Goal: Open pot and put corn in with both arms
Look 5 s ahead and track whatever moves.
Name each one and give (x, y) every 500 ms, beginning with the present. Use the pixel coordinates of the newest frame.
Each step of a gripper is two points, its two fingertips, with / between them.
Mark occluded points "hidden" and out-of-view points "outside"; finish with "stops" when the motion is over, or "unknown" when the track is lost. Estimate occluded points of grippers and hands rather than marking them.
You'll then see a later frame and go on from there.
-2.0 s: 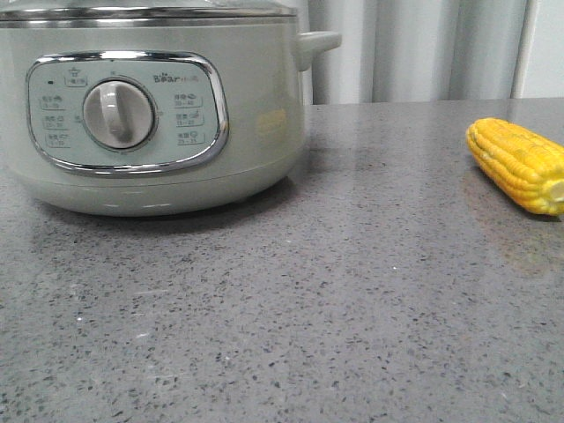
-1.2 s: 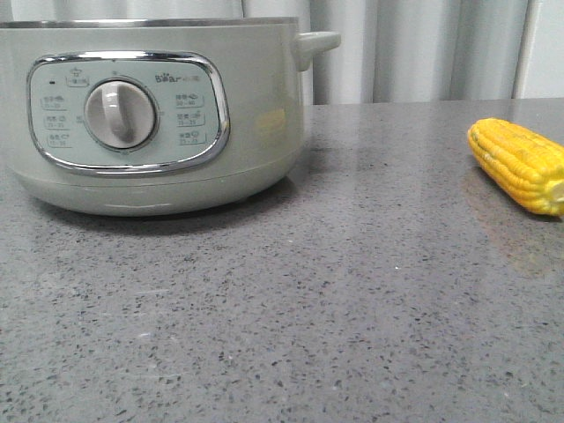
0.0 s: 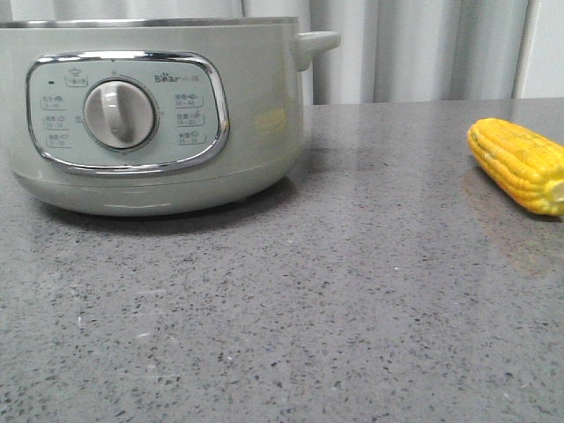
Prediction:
yellow corn cob: (523, 165) (523, 165) (526, 165) (354, 75) (216, 3) hidden hidden hidden hidden hidden hidden
right gripper: outside (489, 76)/(502, 67) (482, 170)/(548, 156) outside outside outside outside outside outside outside outside

